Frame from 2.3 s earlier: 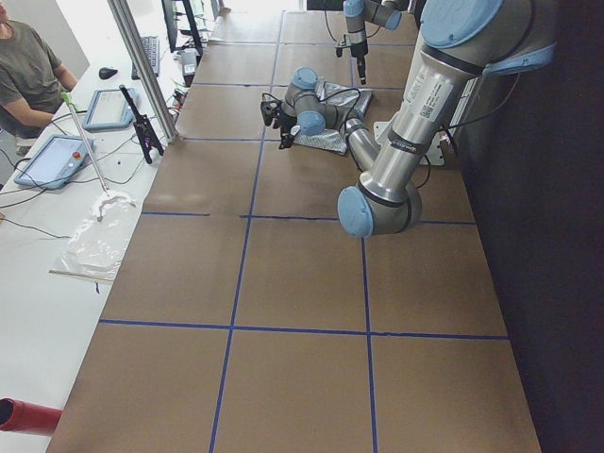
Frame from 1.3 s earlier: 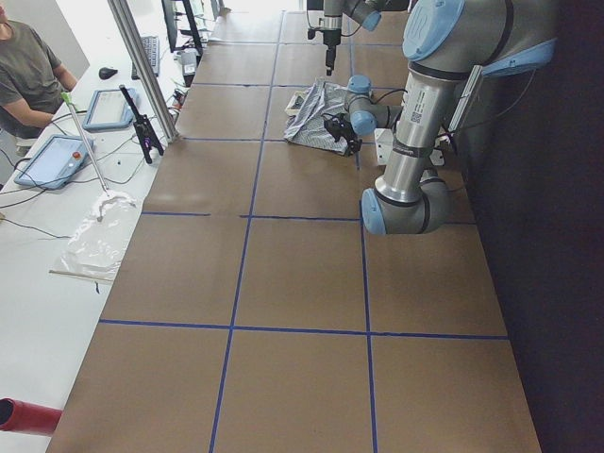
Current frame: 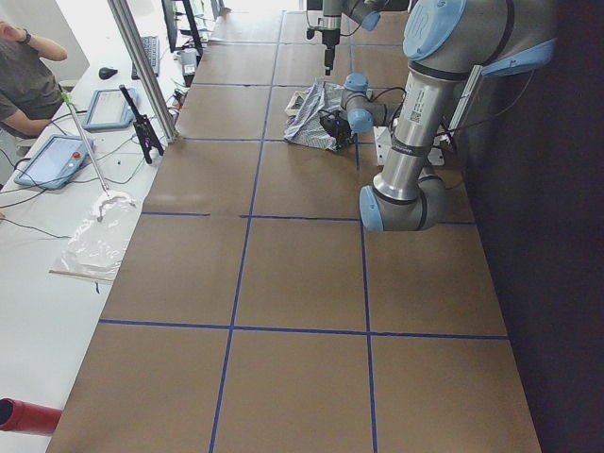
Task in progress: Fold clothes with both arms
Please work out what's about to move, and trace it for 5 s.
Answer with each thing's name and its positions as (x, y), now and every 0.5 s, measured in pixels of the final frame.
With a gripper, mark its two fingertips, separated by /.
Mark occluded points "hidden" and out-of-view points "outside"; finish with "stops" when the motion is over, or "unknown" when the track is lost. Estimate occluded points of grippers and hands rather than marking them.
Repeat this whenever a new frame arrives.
striped shirt: (323, 117) (313, 127) (303, 136) (291, 140) (284, 142) stops
robot's left gripper: (338, 149)/(337, 149) (305, 157)/(305, 157) (260, 161)/(260, 160) (232, 151)/(232, 151) (224, 157)/(224, 149) (228, 157)/(228, 140) (239, 161)/(241, 143) (242, 163)/(243, 145) stops
robot's right gripper: (328, 77)/(331, 72) (328, 76)/(330, 71) (327, 75)/(330, 71) (326, 77)/(328, 73) (322, 81)/(324, 76) (317, 90)/(317, 82) (317, 111)/(316, 98) (327, 125)/(325, 111) (331, 128)/(329, 112) stops

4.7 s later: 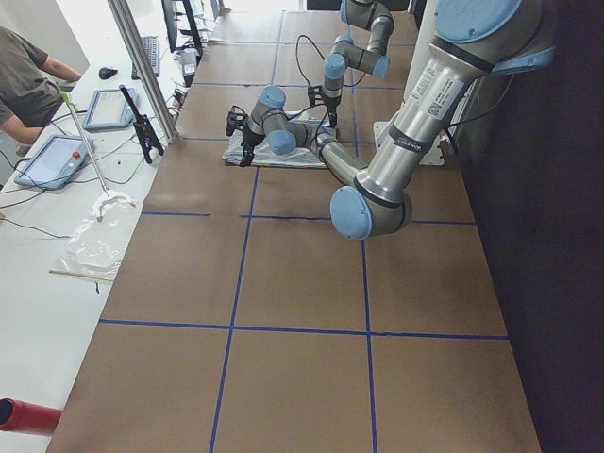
robot's right gripper: (332, 127)/(330, 111) (332, 124)/(329, 108) (329, 115)/(327, 99) (322, 108)/(319, 93) (304, 119)/(301, 104) (304, 124)/(301, 109) (307, 124)/(303, 109) (306, 122)/(303, 106) (303, 112)/(300, 97) (299, 103)/(296, 88) (287, 100)/(283, 85)

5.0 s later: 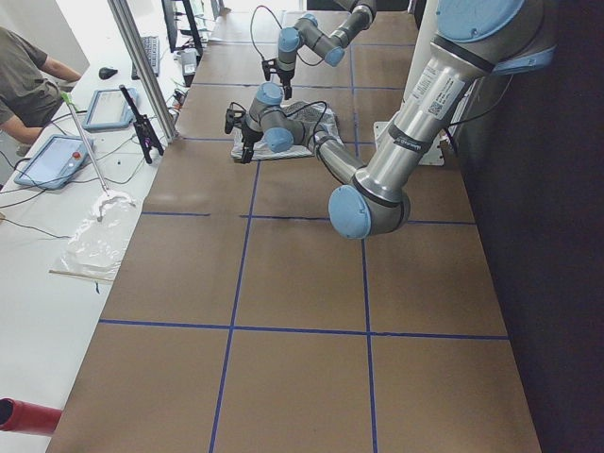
robot's left gripper: (243, 163)/(244, 144) (245, 149)/(247, 129) (246, 138)/(249, 118) (248, 134)/(251, 113) stops
robot's right gripper: (288, 100)/(284, 85) (276, 110)/(272, 94) (277, 118)/(272, 103) (280, 121)/(275, 106) (278, 118)/(273, 103) (273, 112)/(268, 97) (263, 94)/(256, 80) (252, 95)/(247, 81) (251, 117)/(246, 102) (255, 120)/(250, 106) (250, 108)/(245, 94)

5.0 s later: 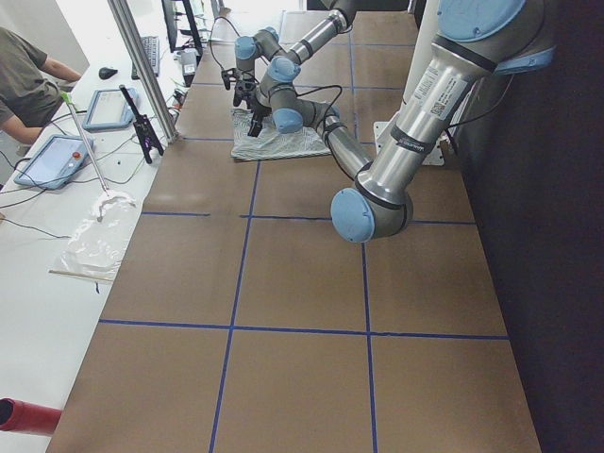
robot's left gripper: (250, 135)/(254, 114) (251, 135)/(254, 114) (278, 142)/(274, 120) (322, 148)/(312, 131) (339, 154)/(328, 140) (345, 156)/(334, 143) (345, 153)/(337, 144) (341, 148)/(340, 147) (340, 151)/(339, 150) stops
robot's right gripper: (250, 109)/(246, 95) (244, 92)/(238, 78) (254, 84)/(249, 73) (276, 74)/(273, 65) (279, 72)/(276, 64) (279, 72)/(276, 64) (279, 72)/(276, 63) (279, 72)/(276, 63) (281, 75)/(281, 66) (295, 87)/(301, 79) (312, 103)/(323, 95)

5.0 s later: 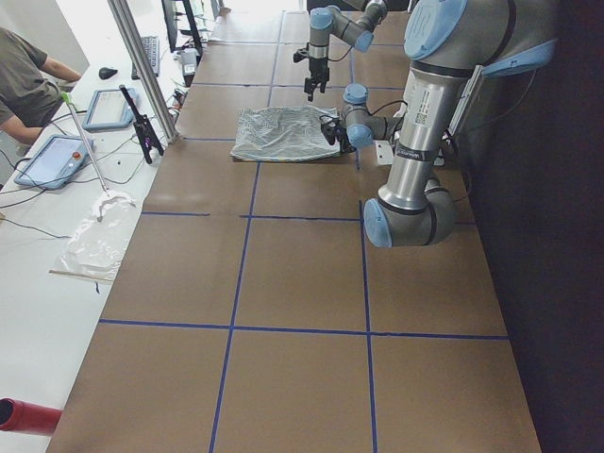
robot's left gripper: (342, 153)/(342, 152) (343, 152)/(343, 152) (343, 152)/(343, 151) (343, 151)/(342, 150) (343, 151)/(342, 150) (343, 150)/(343, 150) (343, 151)/(343, 150) (343, 150)/(342, 149) (345, 142)/(345, 142) (356, 133)/(356, 133) (357, 135)/(357, 134)
robot's right gripper: (312, 102)/(323, 95) (322, 117)/(335, 110) (321, 126)/(336, 119) (323, 126)/(338, 118) (325, 126)/(339, 118) (329, 126)/(336, 122) (330, 126)/(336, 123) (331, 125)/(332, 124) (333, 121)/(334, 120) (345, 115)/(346, 114) (345, 112)/(346, 112)

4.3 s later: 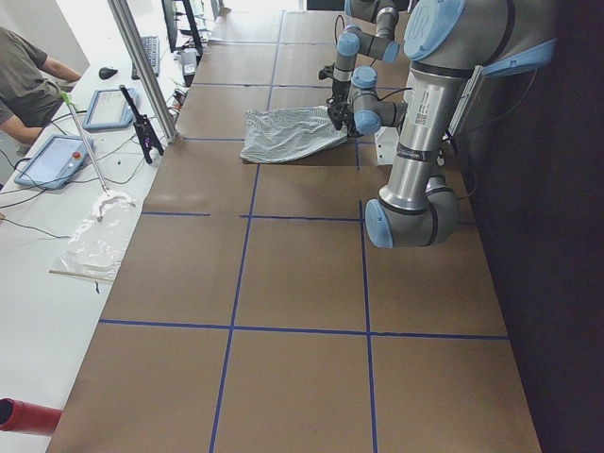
robot's left gripper: (350, 136)/(350, 136) (360, 134)/(359, 134) (344, 132)/(343, 131) (306, 132)/(306, 132) (295, 138)/(295, 138) (242, 153)/(237, 142) (228, 163)/(221, 144) (224, 174)/(219, 153) (223, 176)/(219, 155) (224, 175)/(219, 155) (220, 184)/(218, 163)
robot's right gripper: (337, 118)/(338, 117) (349, 114)/(350, 113) (329, 108)/(330, 108) (292, 106)/(293, 106) (274, 116)/(275, 116) (244, 117)/(251, 115) (235, 111)/(249, 104) (261, 122)/(270, 109) (270, 128)/(275, 112) (259, 113)/(262, 97) (251, 85)/(251, 70)

